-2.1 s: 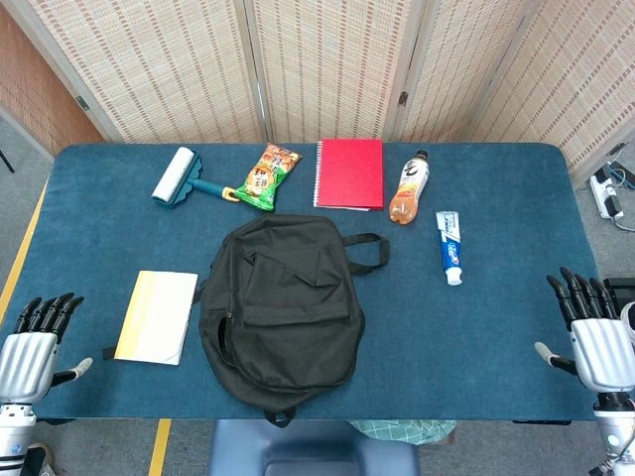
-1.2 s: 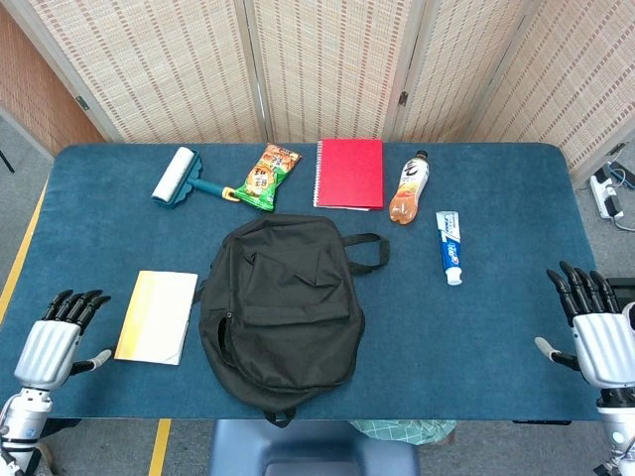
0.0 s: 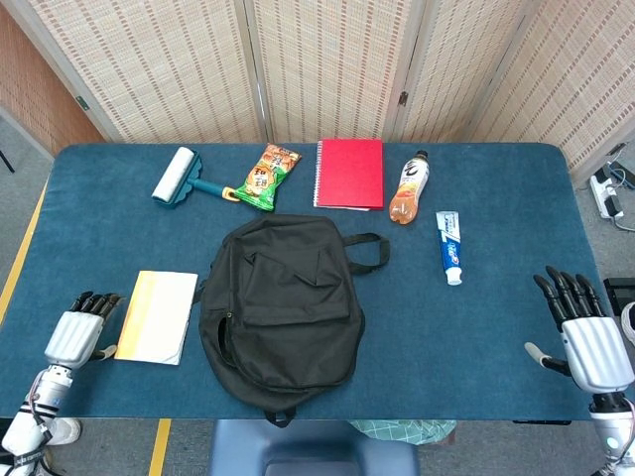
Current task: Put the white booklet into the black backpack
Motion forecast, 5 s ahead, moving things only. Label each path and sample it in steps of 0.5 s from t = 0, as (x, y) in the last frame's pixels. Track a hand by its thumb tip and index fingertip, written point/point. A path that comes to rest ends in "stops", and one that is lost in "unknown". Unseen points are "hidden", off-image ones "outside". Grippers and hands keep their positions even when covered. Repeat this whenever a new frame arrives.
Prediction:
white booklet with yellow stripe: (157, 316) (168, 314) (170, 313) (170, 313) (171, 312) (172, 311) (172, 309) (173, 303) (173, 299) (170, 296) (166, 296)
left robot hand: (116, 347)/(121, 297) (133, 351)/(143, 302) (132, 352)/(146, 306) (137, 363)/(153, 318) (143, 365)/(159, 320) (148, 365)/(162, 320) (151, 360)/(164, 321) (158, 352)/(169, 320) (161, 342)/(173, 311) (164, 337)/(173, 312) (161, 333)/(165, 317)

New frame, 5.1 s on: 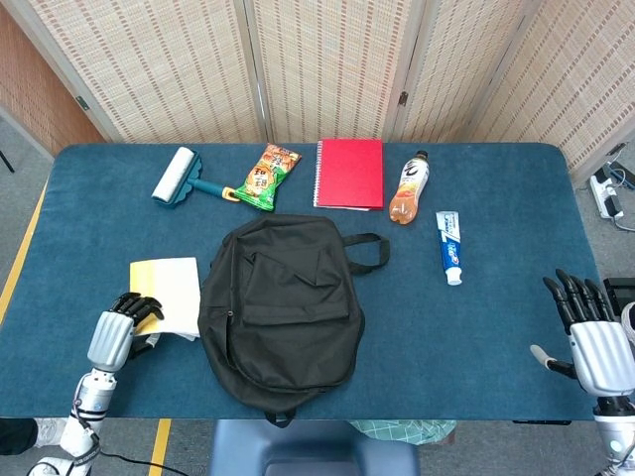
white booklet with yellow stripe: (166, 297) (158, 302) (148, 308) (138, 307) (129, 304) (119, 299) (116, 298) (161, 320) (202, 336) (235, 350) (243, 363)
left robot hand: (160, 332)/(163, 317) (142, 322)/(143, 312) (120, 313)/(123, 304) (108, 313)/(112, 303) (96, 312)/(99, 300) (82, 308)/(85, 296) (76, 311)/(79, 297) (118, 335)/(124, 316) (159, 347)/(167, 328) (192, 357)/(202, 339) (200, 371)/(210, 353)
right robot hand: (532, 346)/(544, 278) (504, 353)/(505, 287) (439, 374)/(419, 321) (369, 390)/(342, 351) (336, 380)/(313, 348) (321, 362)/(308, 342) (310, 328)/(300, 310) (290, 284)/(286, 266) (277, 272)/(275, 254) (269, 269)/(269, 250) (271, 265)/(271, 248)

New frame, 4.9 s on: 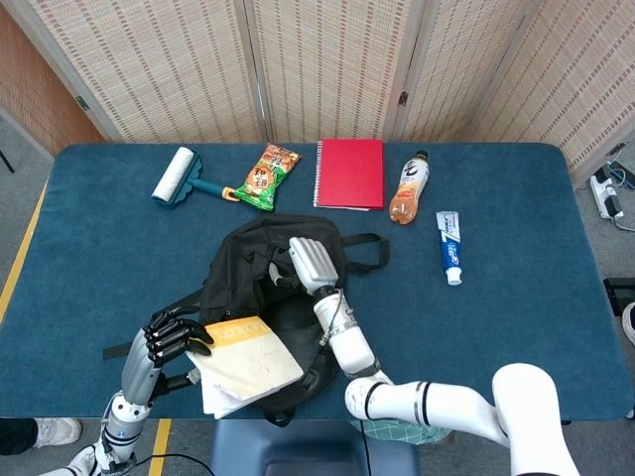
white booklet with yellow stripe: (243, 363) (243, 365) (235, 343) (235, 331) (252, 342) (266, 343) (260, 347) (269, 341) (266, 329) (263, 314) (261, 306)
left robot hand: (199, 371)/(210, 353) (200, 370)/(209, 353) (200, 346)/(205, 332) (207, 347)/(206, 334) (232, 365)/(241, 349) (252, 375)/(263, 359) (244, 375)/(252, 361) (258, 378)/(270, 363) (254, 363)/(266, 347) (255, 346)/(265, 331) (257, 334)/(266, 318)
right robot hand: (272, 265)/(272, 248) (266, 266)/(266, 249) (267, 268)/(268, 248) (262, 270)/(264, 249) (262, 270)/(264, 249) (265, 271)/(265, 250) (268, 269)/(267, 250) (254, 268)/(256, 248) (260, 273)/(260, 252) (259, 281)/(258, 259) (257, 284)/(256, 262)

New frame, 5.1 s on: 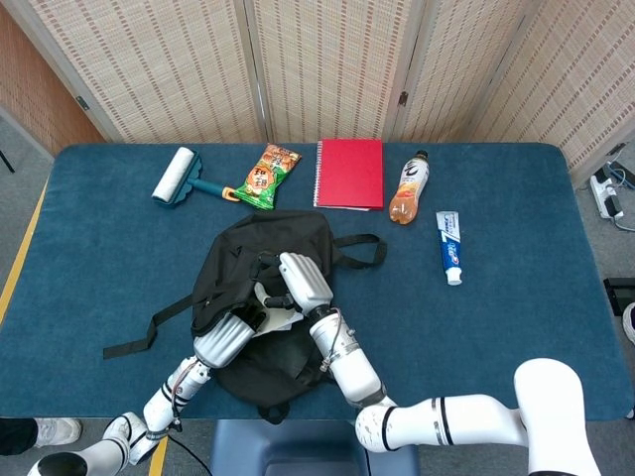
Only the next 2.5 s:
left robot hand: (257, 332)/(266, 315) (253, 347)/(271, 316) (234, 359)/(241, 324) (191, 342)/(186, 303) (147, 329)/(138, 288) (115, 334)/(105, 292)
right robot hand: (257, 285)/(256, 263) (260, 279)/(260, 259) (266, 275)/(266, 256) (272, 286)/(271, 266) (293, 331)/(275, 284) (347, 344)/(324, 282)

